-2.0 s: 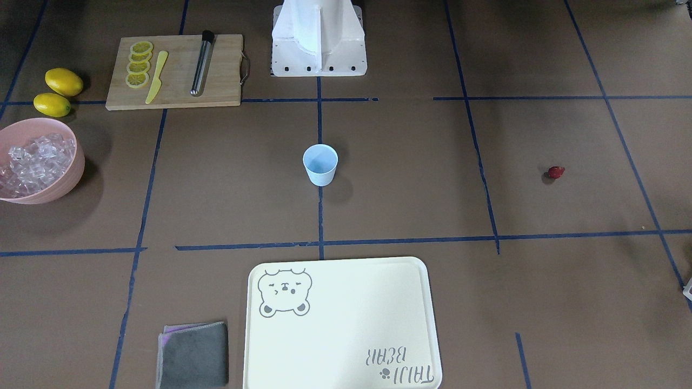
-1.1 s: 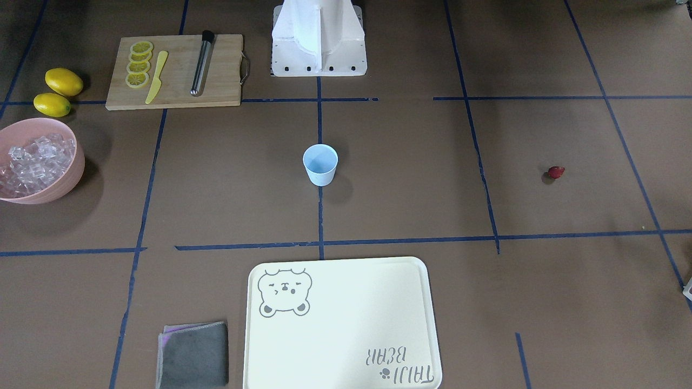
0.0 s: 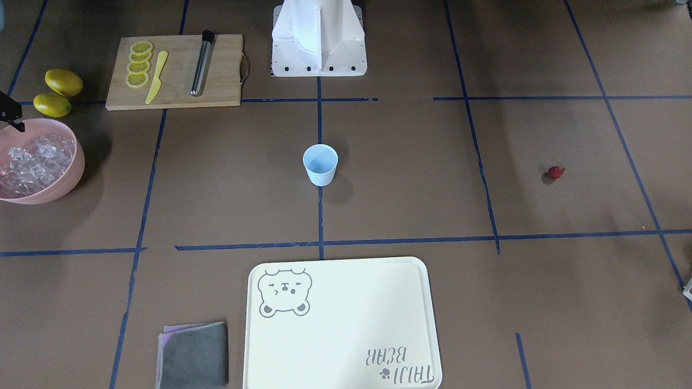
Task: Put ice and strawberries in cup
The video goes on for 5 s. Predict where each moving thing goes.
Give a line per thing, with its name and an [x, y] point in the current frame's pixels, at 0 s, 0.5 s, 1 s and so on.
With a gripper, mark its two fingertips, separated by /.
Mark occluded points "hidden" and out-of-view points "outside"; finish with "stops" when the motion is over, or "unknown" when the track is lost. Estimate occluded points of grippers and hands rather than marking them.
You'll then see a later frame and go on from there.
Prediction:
clear ice cube: [17, 153] [17, 153] [17, 153] [17, 153] [17, 153] [17, 153] [17, 152] [18, 151] [93, 144] [167, 137] [261, 141]
robot's right gripper: [22, 129]/outside [28, 134]/outside [32, 142]/outside [34, 144]/outside [32, 146]/outside [33, 151]/[5, 156] [31, 153]/[11, 157] [27, 150]/[16, 152] [43, 142]/[31, 144] [157, 141]/[147, 142] [278, 145]/[269, 145]

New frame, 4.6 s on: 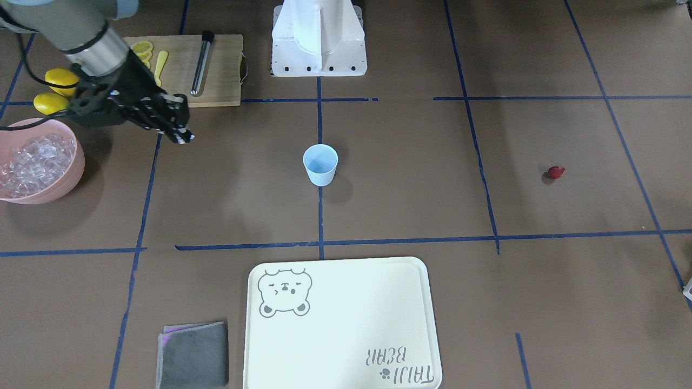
clear ice cube: [184, 135] [283, 143] [309, 152] [322, 160] [324, 164] [325, 168] stops
robot's right gripper: [189, 140]/[180, 141] [294, 147]/[285, 147] [329, 157]/[321, 156] [332, 161]/[315, 160] [315, 158]/[286, 155] [205, 150]/[175, 149] [98, 136]/[70, 138] [59, 139]/[21, 146] [55, 144]/[18, 151] [57, 149]/[22, 155] [63, 148]/[30, 154]

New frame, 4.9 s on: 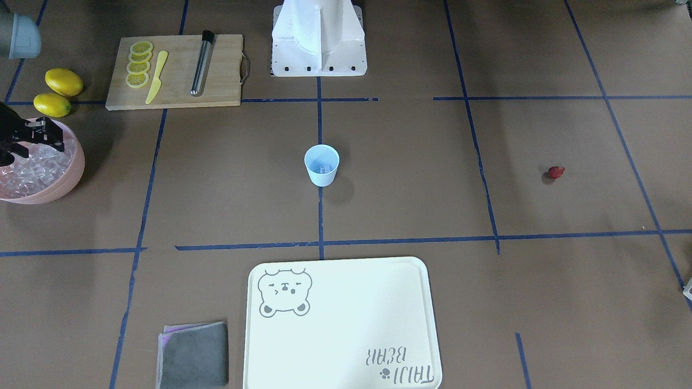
clear ice cube: [47, 150] [47, 150] [52, 147] [71, 137] [95, 128] [185, 134] [274, 140] [314, 144] [317, 150] [319, 161] [321, 170]
robot's right gripper: [62, 148]/[28, 154] [64, 148]/[35, 154] [58, 150]/[43, 153] [61, 144]/[51, 146] [109, 124]/[99, 128] [249, 120]/[240, 122] [313, 142]/[304, 141] [322, 144]/[313, 144] [321, 147]/[313, 146] [329, 152]/[309, 150] [326, 152]/[305, 151]

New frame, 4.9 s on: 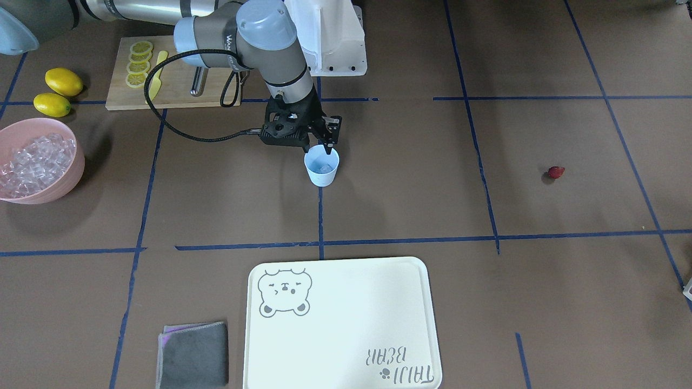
clear ice cube: [42, 166] [42, 166] [42, 166] [42, 166] [42, 166] [42, 166] [42, 166] [42, 166] [43, 165] [43, 165] [81, 156]
robot's right gripper: [328, 152]/[308, 151] [268, 152]/[245, 151] [147, 153]/[121, 154] [74, 151]/[45, 158] [51, 154]/[18, 166] [47, 159]/[6, 173] [51, 163]/[12, 177] [56, 163]/[21, 176] [54, 164]/[24, 174] [46, 167]/[36, 171] [67, 155]/[56, 159]

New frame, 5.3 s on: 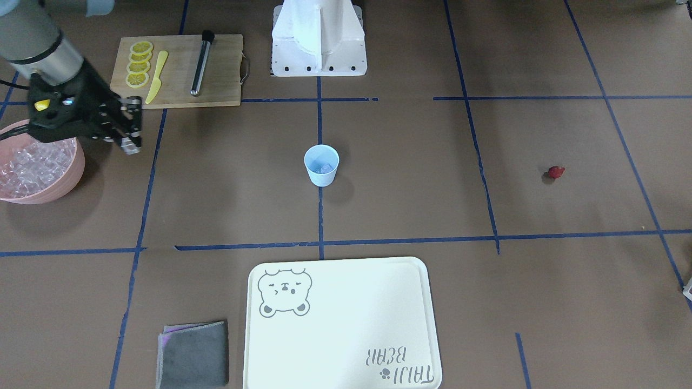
clear ice cube: [130, 146] [204, 148] [278, 151] [319, 156] [323, 163] stops
robot's left gripper: outside outside outside outside outside outside/[689, 104] [677, 122]/[643, 120] [607, 143]/[573, 145] [565, 156]/[531, 161] stops
robot's right gripper: [142, 144]/[131, 146] [266, 138]/[256, 138] [319, 152]/[310, 151] [323, 154]/[314, 153] [332, 153]/[305, 151] [289, 147]/[259, 144] [164, 127]/[122, 129] [94, 127]/[50, 132] stops

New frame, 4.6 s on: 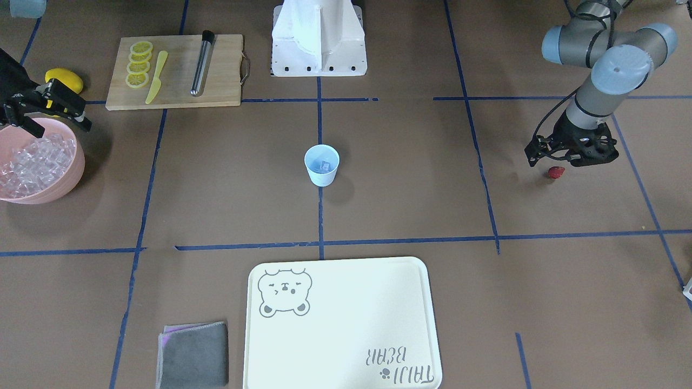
red strawberry: [555, 172] [555, 172] [555, 172] [555, 172] [555, 172] [543, 170] [492, 161] [441, 153] [394, 146] [364, 145] [334, 145]
robot's left gripper: [565, 159]/[531, 163] [565, 162]/[531, 167] [564, 163]/[533, 168] [564, 164]/[536, 169] [564, 166]/[539, 170] [558, 170]/[547, 171] [556, 170]/[545, 171] [501, 171]/[490, 173] [384, 139]/[372, 141] [335, 135]/[323, 136] [327, 144]/[315, 145]

